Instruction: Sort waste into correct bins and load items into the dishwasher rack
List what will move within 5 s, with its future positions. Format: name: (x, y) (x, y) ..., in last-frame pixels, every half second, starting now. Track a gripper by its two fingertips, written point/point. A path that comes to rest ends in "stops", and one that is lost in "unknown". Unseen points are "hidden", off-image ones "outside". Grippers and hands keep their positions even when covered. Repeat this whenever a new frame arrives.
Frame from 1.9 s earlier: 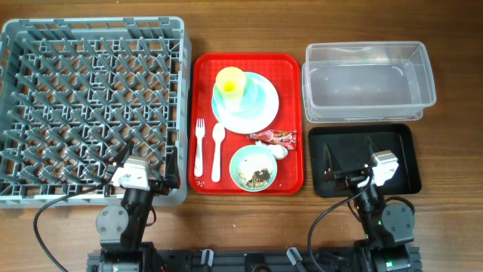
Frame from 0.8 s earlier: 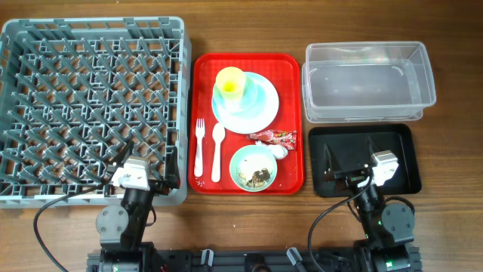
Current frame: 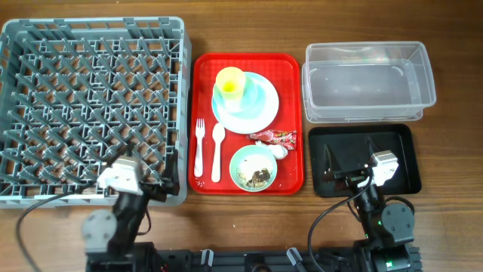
white plastic spoon: (217, 151) (217, 151) (217, 151) (217, 151) (217, 151) (217, 151) (214, 141) (191, 118) (167, 109) (175, 118) (177, 120)
robot's left gripper: (133, 142)/(174, 149) (152, 100)/(181, 102) (201, 126)/(214, 125) (212, 134)/(223, 133) (210, 144)/(222, 142) (212, 152)/(222, 151) (217, 150)/(218, 150) (188, 102)/(188, 102) (161, 105)/(163, 104) (175, 115)/(190, 114) (203, 146)/(209, 146)

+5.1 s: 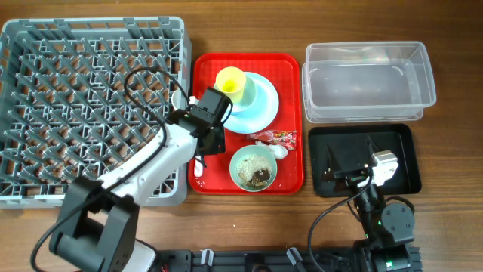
white plastic fork: (199, 147) (199, 146) (199, 146) hidden (173, 116) (173, 128) (174, 131) (174, 131) hidden hidden hidden
robot's left gripper: (205, 145)/(210, 144) (198, 147)/(205, 146) (201, 147)/(206, 147) (205, 123)/(205, 123) (144, 96)/(144, 96) (151, 103)/(169, 101) (175, 24)/(196, 21) (228, 64)/(238, 63) (237, 74)/(246, 74) (241, 81)/(248, 81) (242, 81)/(251, 81)

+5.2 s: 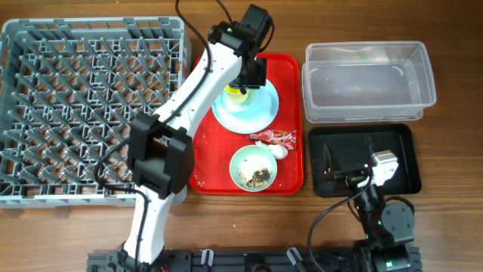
yellow cup: (235, 86) (236, 88) (234, 88) (217, 63) (184, 36) (175, 19) (176, 24) (173, 37) (169, 50) (173, 47) (183, 46)
robot's left gripper: (246, 83)/(255, 83) (247, 88)/(253, 88) (248, 86)/(248, 86) (227, 56)/(227, 56) (182, 21)/(182, 21) (169, 4)/(169, 4) (172, 16)/(172, 16) (166, 38)/(166, 38) (156, 46)/(157, 44) (157, 39)/(157, 39) (175, 35)/(175, 35)

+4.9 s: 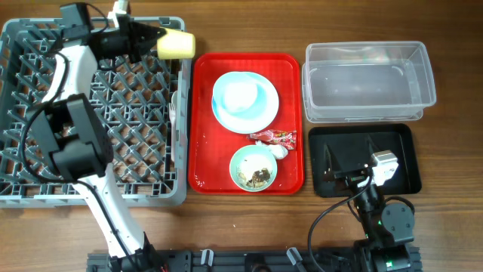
yellow cup: (176, 45) (171, 62) (162, 77) stops
robot's left gripper: (169, 33)/(169, 33) (172, 37)/(172, 37) (157, 57)/(163, 46) (130, 39)/(133, 35) (171, 70)/(171, 70) (158, 67)/(167, 64) (205, 61)/(219, 59) (228, 89)/(239, 88) (241, 92)/(248, 92) (253, 95)/(263, 95) (253, 101)/(257, 101)

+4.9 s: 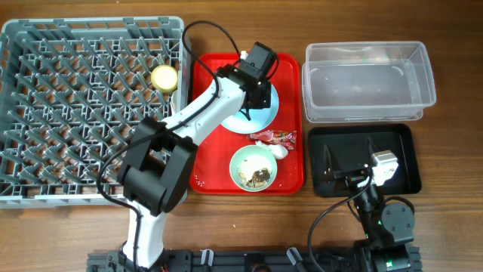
light blue bowl: (236, 93) (239, 92) (161, 101) (162, 102) (163, 99) (158, 109) (153, 119) (149, 125) stops
robot's left gripper: (254, 99)/(259, 99) (258, 96)/(258, 96) (161, 86)/(161, 86) (157, 90)/(157, 90) (154, 85)/(154, 85) (153, 95)/(154, 94) (124, 115)/(131, 98) (120, 92)/(144, 74) (215, 103)/(221, 102) (237, 99)/(245, 99) (218, 103)/(230, 101)

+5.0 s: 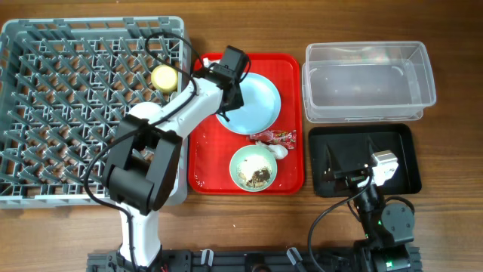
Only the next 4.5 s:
robot's left gripper: (218, 103)/(230, 101) (215, 101)/(228, 98) (181, 72)/(209, 61) (107, 81)/(139, 55) stops
robot's right gripper: (327, 144)/(365, 137) (327, 144)/(365, 137) (327, 144)/(365, 137) (327, 144)/(365, 137) (327, 144)/(365, 136) (334, 123)/(380, 106) (287, 111)/(296, 108) (234, 180)/(241, 172) (236, 188)/(240, 183) (240, 186)/(240, 185)

